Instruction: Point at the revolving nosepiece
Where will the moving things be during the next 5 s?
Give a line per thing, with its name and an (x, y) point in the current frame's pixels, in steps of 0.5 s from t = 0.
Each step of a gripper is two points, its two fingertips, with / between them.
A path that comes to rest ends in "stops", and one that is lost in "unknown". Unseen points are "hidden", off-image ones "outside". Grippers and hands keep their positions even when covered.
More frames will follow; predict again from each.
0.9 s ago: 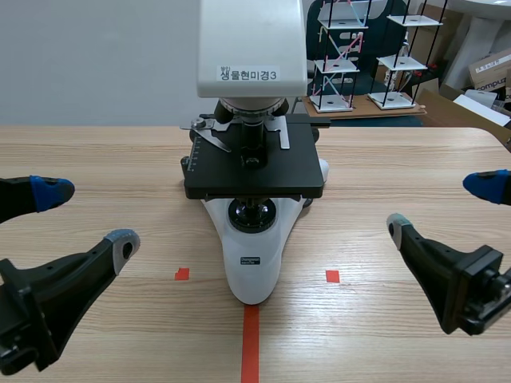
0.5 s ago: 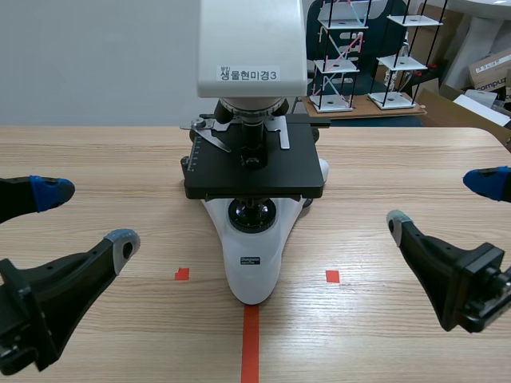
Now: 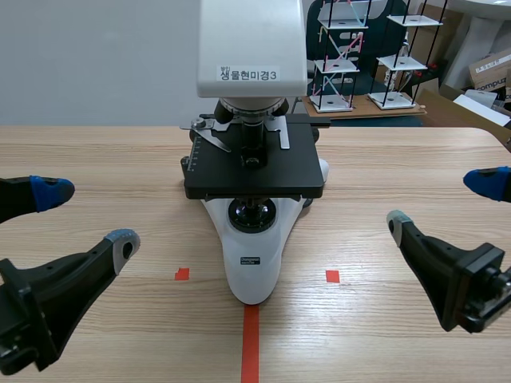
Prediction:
robot's right gripper: (408, 215)/(482, 177) (447, 196)/(447, 196) (448, 129)/(448, 129) (399, 116)/(399, 115) (379, 90)/(379, 90) (353, 83)/(354, 83) (339, 87)/(339, 87) stops

